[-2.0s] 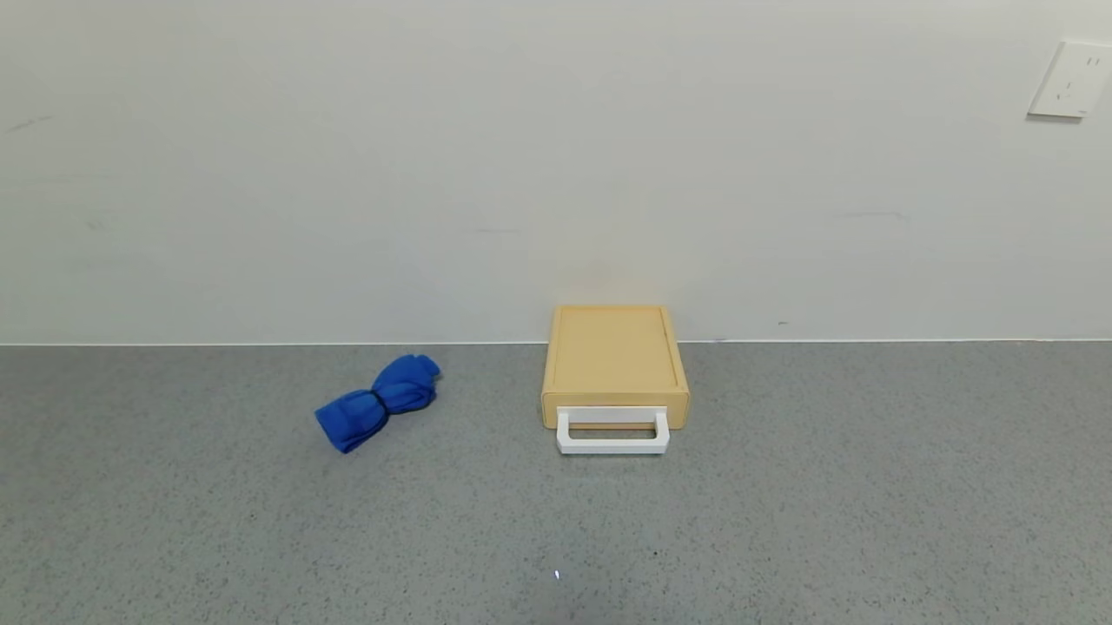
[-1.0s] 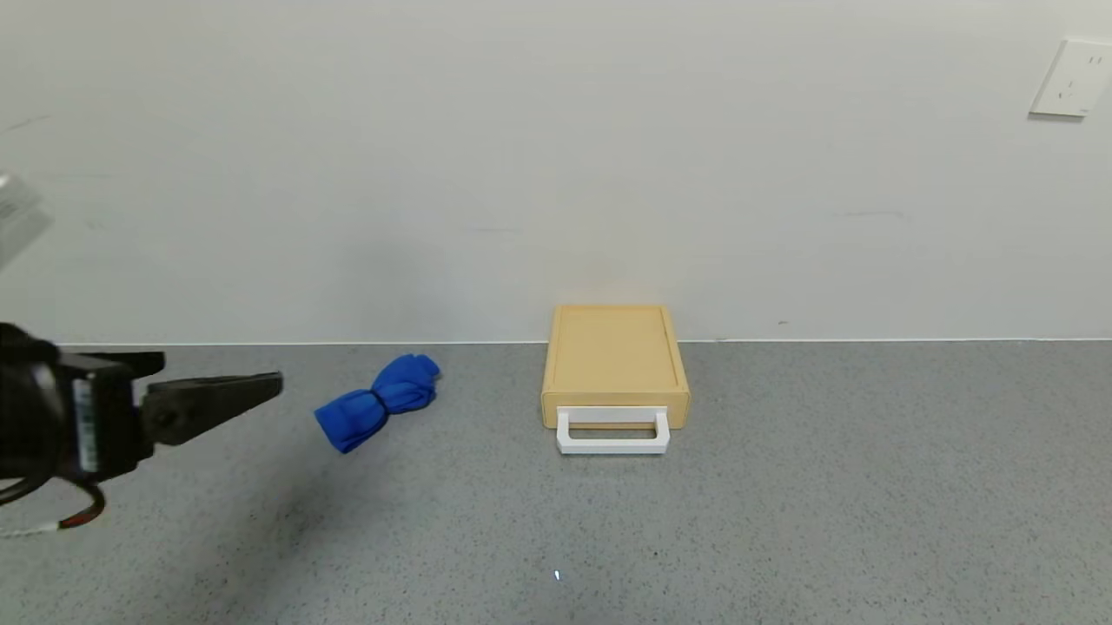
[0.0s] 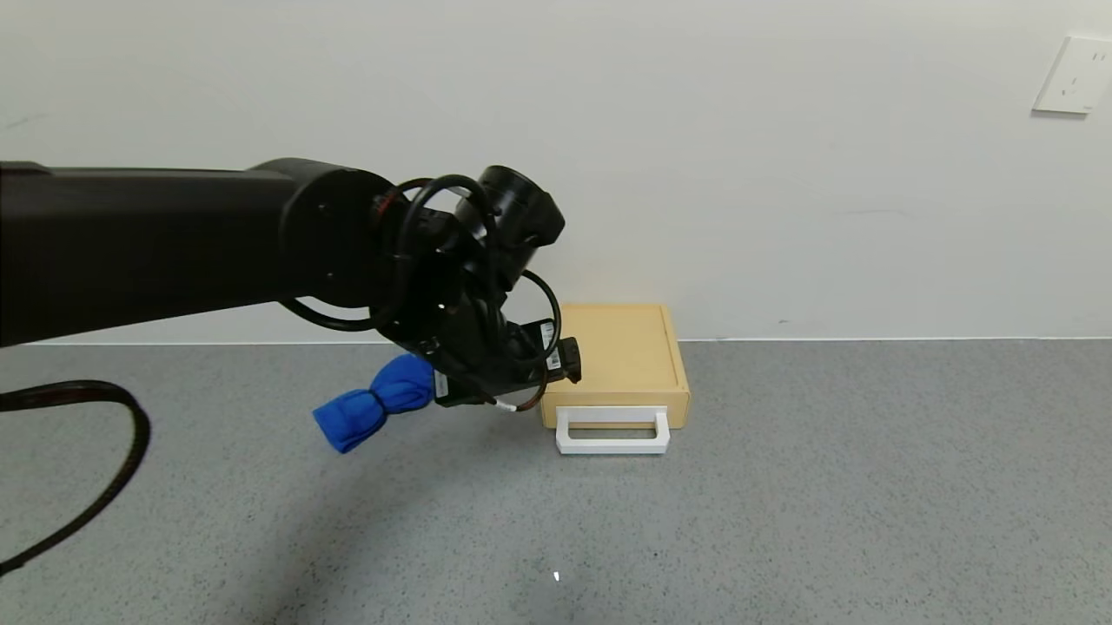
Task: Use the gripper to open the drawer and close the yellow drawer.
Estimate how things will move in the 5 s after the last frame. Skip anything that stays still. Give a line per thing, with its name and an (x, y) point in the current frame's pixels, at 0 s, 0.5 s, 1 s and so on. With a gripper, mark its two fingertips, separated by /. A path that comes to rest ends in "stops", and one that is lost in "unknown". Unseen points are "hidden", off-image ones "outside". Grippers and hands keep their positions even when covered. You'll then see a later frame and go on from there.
robot's left gripper: (475, 394)/(567, 378) (502, 431)/(581, 396) (507, 447)/(587, 423) (560, 430)/(635, 458) (600, 398)/(639, 457) (639, 422)/(666, 492) (627, 427)/(643, 500) (626, 429)/(642, 500) (629, 435)/(647, 504) (636, 444)/(655, 511) (637, 458)/(657, 526)

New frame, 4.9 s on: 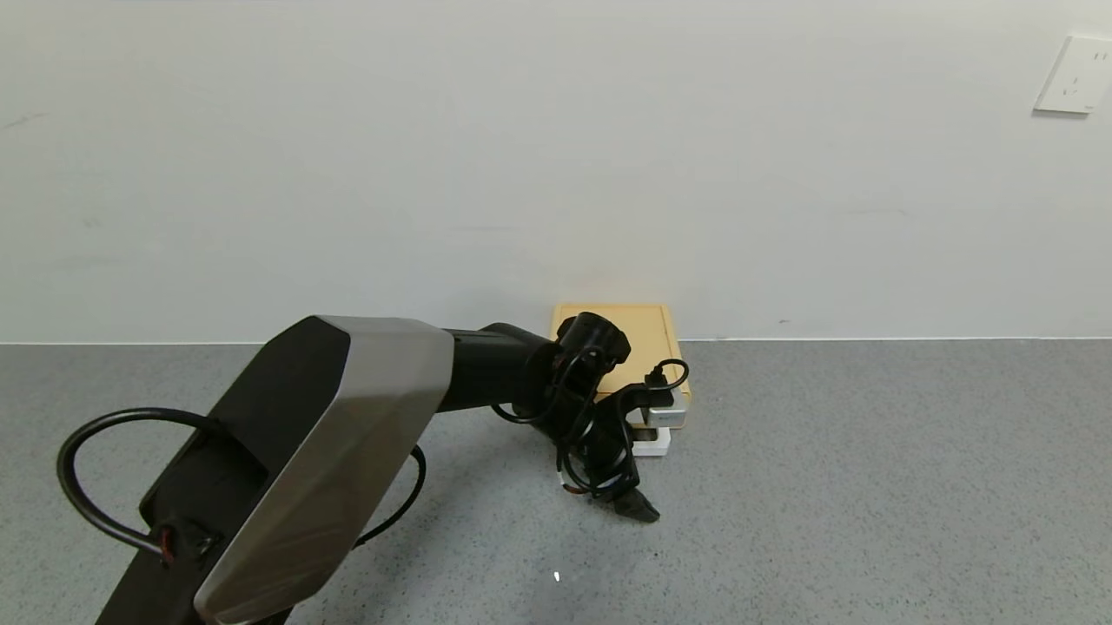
yellow drawer with white handle: (615, 380) (617, 388) (619, 404) (619, 418) (620, 434) (620, 447) (620, 460) (620, 473) (620, 482) stops
robot's left gripper: (636, 454)/(656, 522) (640, 472)/(663, 541) (642, 500)/(666, 577) (650, 522)/(677, 606) (648, 538)/outside (643, 552)/outside (643, 568)/outside (644, 582)/outside (641, 594)/outside (648, 571)/outside (615, 501)/(696, 583)

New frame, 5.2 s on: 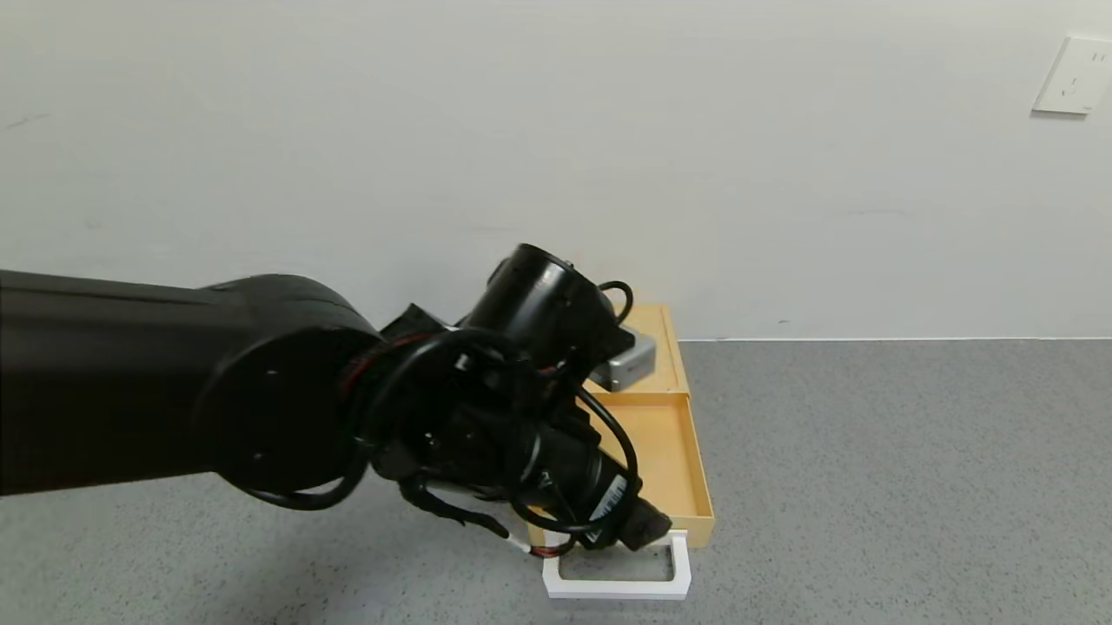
robot's left gripper: (582, 463)/(666, 534) (472, 409)/(563, 441) (426, 396)/(517, 419) (429, 404)/(522, 417) (459, 435)/(563, 439) (507, 508)/(619, 518) (555, 569)/outside (605, 574)/outside (611, 548)/outside (617, 573)/outside (614, 584)/outside

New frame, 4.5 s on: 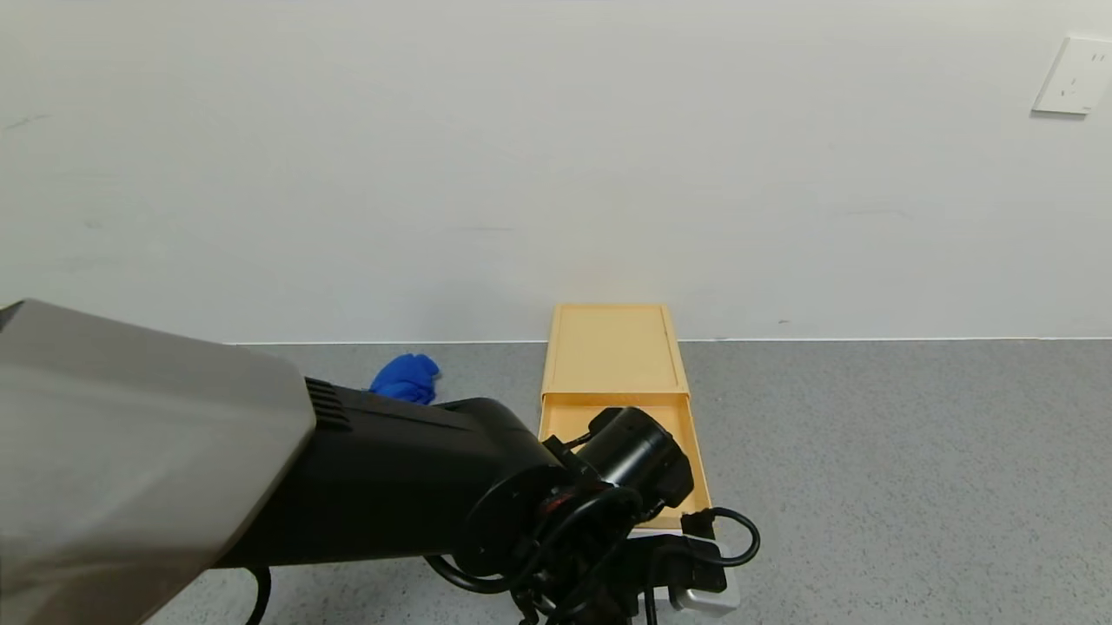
yellow drawer with white handle: (620, 484) (620, 483) (620, 482) (620, 477) (619, 466) (618, 452) (617, 435) (616, 419) (615, 404) (615, 391) (615, 386)
robot's left gripper: (618, 574)/outside (614, 582)/outside (620, 561)/outside (620, 544)/outside (619, 523)/outside (621, 507)/(632, 602) (618, 488)/(630, 577) (622, 472)/(634, 556) (614, 454)/(626, 533) (614, 432)/(627, 507) (612, 425)/(625, 499)

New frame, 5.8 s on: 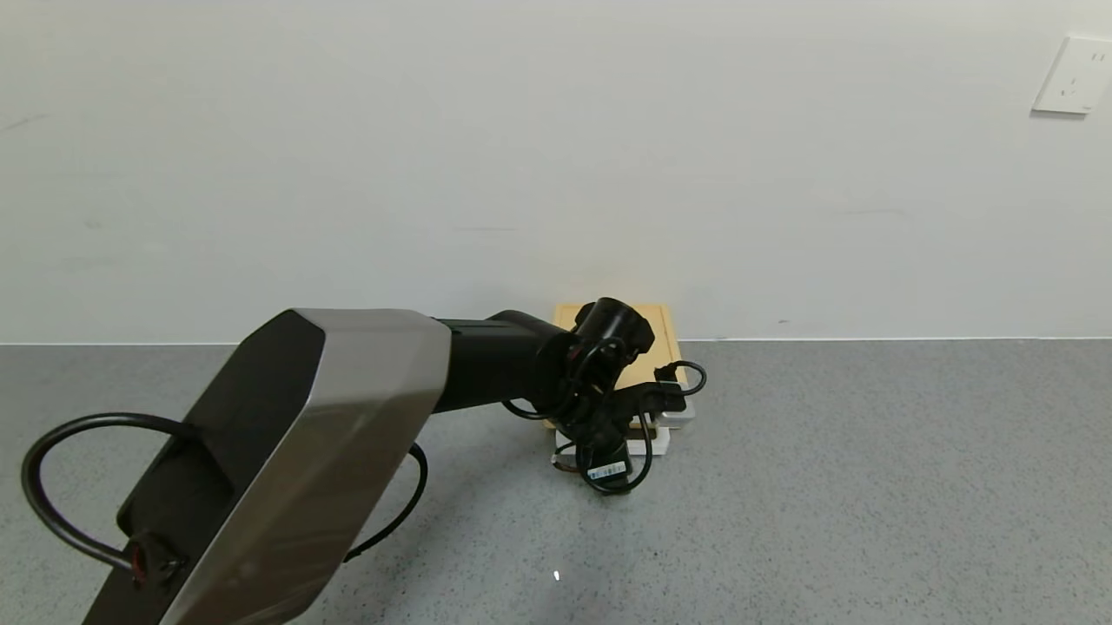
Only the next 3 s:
robot's left gripper: (611, 418)/(626, 491) (599, 386)/(631, 460) (538, 338)/(617, 391) (392, 329)/(493, 374) (136, 393)/(257, 444) outside/(23, 553) outside

